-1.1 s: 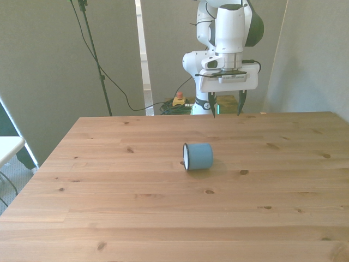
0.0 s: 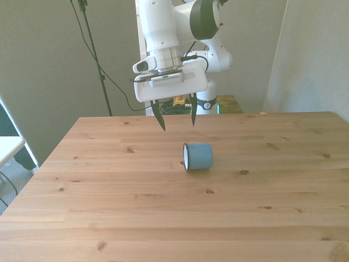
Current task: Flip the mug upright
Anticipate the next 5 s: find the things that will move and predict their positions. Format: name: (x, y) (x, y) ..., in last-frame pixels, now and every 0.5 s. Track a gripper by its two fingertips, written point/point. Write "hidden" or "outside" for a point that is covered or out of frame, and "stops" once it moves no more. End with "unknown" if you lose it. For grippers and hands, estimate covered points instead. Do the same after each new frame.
blue enamel mug: (198, 157) (198, 157) (198, 157) (199, 157) (200, 157) (201, 157) (202, 157) (206, 156) (207, 154) (209, 151) (208, 148)
gripper: (165, 128)/(191, 124) (174, 148)/(198, 139) (190, 153)/(212, 141) (196, 158)/(215, 142) (205, 156)/(222, 138) (207, 157)/(222, 138) (208, 155)/(223, 136) (211, 153)/(220, 142) (216, 149)/(219, 146) (219, 151)/(220, 149) (225, 147)/(227, 146)

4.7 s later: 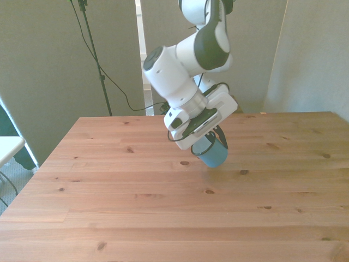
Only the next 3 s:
blue enamel mug: (209, 150) (206, 147) (203, 145) stops
gripper: (223, 148)/(225, 146) (217, 147)/(220, 147) (211, 147)/(214, 147) (211, 148)/(213, 147) (209, 147)/(212, 147) (217, 126)/(221, 125) unknown

